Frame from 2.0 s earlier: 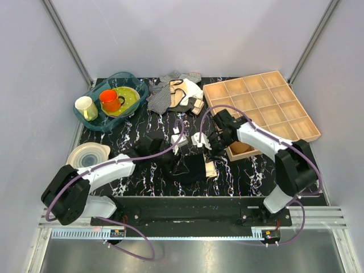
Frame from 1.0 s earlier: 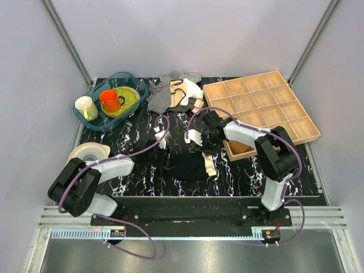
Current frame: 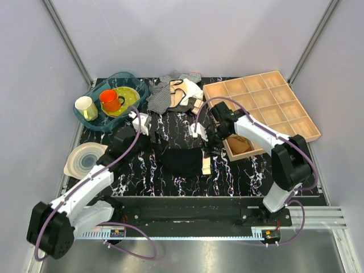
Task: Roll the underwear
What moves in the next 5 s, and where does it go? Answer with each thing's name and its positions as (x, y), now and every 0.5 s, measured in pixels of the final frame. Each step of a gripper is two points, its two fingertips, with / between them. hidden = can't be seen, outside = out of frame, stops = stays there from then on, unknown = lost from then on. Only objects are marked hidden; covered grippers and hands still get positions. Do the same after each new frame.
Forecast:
black underwear with cream waistband: (186, 162) (186, 162) (186, 162) (186, 162) (186, 161) (187, 159) (188, 157) (188, 156) (188, 155) (188, 154) (188, 152)
robot's left gripper: (152, 137)/(168, 142) (157, 139)/(171, 155) (168, 146)/(178, 166) (180, 165)/(184, 185) (190, 165)/(191, 177) (191, 170)/(191, 170) (195, 162)/(195, 162) (190, 158)/(190, 158) (191, 156)/(191, 156) (192, 150)/(192, 150) (191, 146)/(191, 146)
robot's right gripper: (205, 158)/(203, 147) (207, 175)/(201, 163) (204, 170)/(202, 166) (205, 162)/(204, 160) (208, 165)/(207, 163) (209, 165)/(208, 163) (212, 162)/(212, 155) (214, 162)/(211, 149) (209, 169)/(205, 156) (208, 158)/(208, 156) (207, 150)/(207, 147)

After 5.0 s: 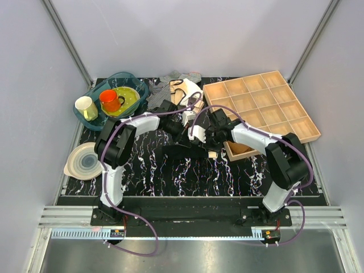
robot's left gripper: (191, 146)/(191, 146) (189, 146)/(189, 146) (179, 134)/(183, 137) (187, 150)/(188, 151) (177, 150)/(177, 150) (166, 146)/(168, 146) (172, 159)/(177, 159) (174, 163)/(183, 160) (178, 158)/(186, 154) (175, 146)/(184, 143) (178, 140)/(188, 139)
robot's right gripper: (207, 150)/(207, 147) (206, 146)/(207, 143) (206, 146)/(206, 143) (206, 146)/(206, 143) (206, 146)/(206, 144) (206, 148)/(206, 145) (204, 156)/(205, 154) (202, 163)/(205, 157) stops

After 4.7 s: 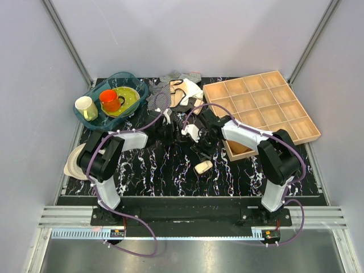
robot's left gripper: (176, 142)/(186, 140) (173, 141)/(183, 141) (168, 137)/(180, 141) (186, 152)/(192, 154) (197, 150)/(199, 150) (193, 146)/(195, 145) (196, 147)/(198, 146) (196, 148)/(198, 147) (196, 148)/(198, 147) (196, 147)/(198, 146) (180, 133)/(189, 133)
robot's right gripper: (202, 161)/(205, 154) (201, 160)/(204, 153) (200, 158)/(202, 153) (205, 156)/(206, 153) (208, 156)/(210, 153) (204, 158)/(205, 155) (206, 156)/(207, 154) (206, 155)/(208, 145) (213, 177)/(203, 163) (209, 169)/(203, 160) (207, 163)/(207, 163)

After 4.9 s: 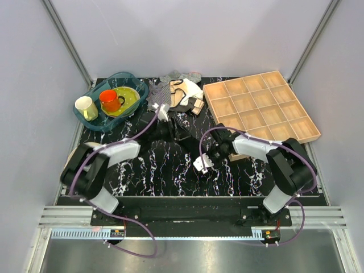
robot's left gripper: (183, 135)/(190, 135) (168, 150)/(176, 152) (191, 164)/(196, 179) (200, 164)/(203, 177) (203, 169)/(203, 169) (201, 167)/(201, 167) (199, 164)/(199, 164) (199, 163)/(199, 163) (193, 159)/(194, 160) (185, 175)/(187, 179) (198, 170)/(201, 183)
robot's right gripper: (207, 163)/(206, 163) (208, 169)/(207, 169) (205, 170)/(205, 170) (205, 170)/(205, 170) (209, 171)/(207, 169) (219, 154)/(217, 149) (210, 177)/(204, 168) (207, 171)/(201, 161) (203, 162)/(200, 158) (203, 168)/(202, 165) (205, 172)/(203, 170)

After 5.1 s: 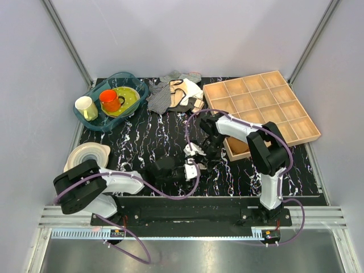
robot's left gripper: (198, 168)/(200, 181) (193, 168)/(196, 182) (197, 166)/(199, 179) (200, 170)/(201, 172) (200, 169)/(201, 170) (201, 164)/(201, 165) (200, 163)/(200, 164) (198, 162)/(199, 163) (198, 162)/(199, 162) (198, 161)/(199, 162) (185, 156)/(188, 161)
robot's right gripper: (208, 171)/(206, 169) (206, 173)/(204, 171) (205, 172)/(203, 170) (206, 173)/(204, 170) (211, 160)/(210, 152) (216, 163)/(213, 149) (208, 175)/(199, 161) (207, 172)/(200, 160) (208, 170)/(201, 157) (206, 166)/(201, 157) (207, 165)/(206, 162)

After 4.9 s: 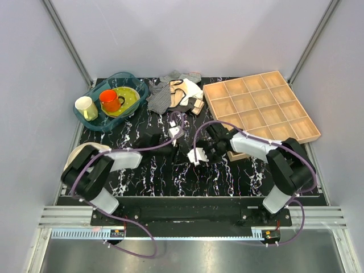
black underwear with cream waistband: (201, 151) (203, 154) (204, 155) (204, 155) (204, 155) (207, 157) (210, 158) (214, 159) (217, 157) stops
robot's left gripper: (187, 156)/(190, 160) (197, 161)/(199, 172) (205, 160)/(206, 171) (205, 156)/(206, 172) (207, 154)/(208, 172) (210, 162)/(210, 167) (210, 163)/(210, 169) (216, 162)/(216, 167) (215, 162)/(216, 165) stops
robot's right gripper: (206, 164)/(205, 161) (211, 165)/(211, 163) (212, 165)/(211, 163) (213, 165)/(213, 163) (214, 166)/(213, 164) (215, 168)/(215, 164) (221, 154)/(222, 147) (239, 155)/(240, 147) (236, 177)/(233, 160) (226, 173)/(220, 158) (225, 163)/(223, 158)

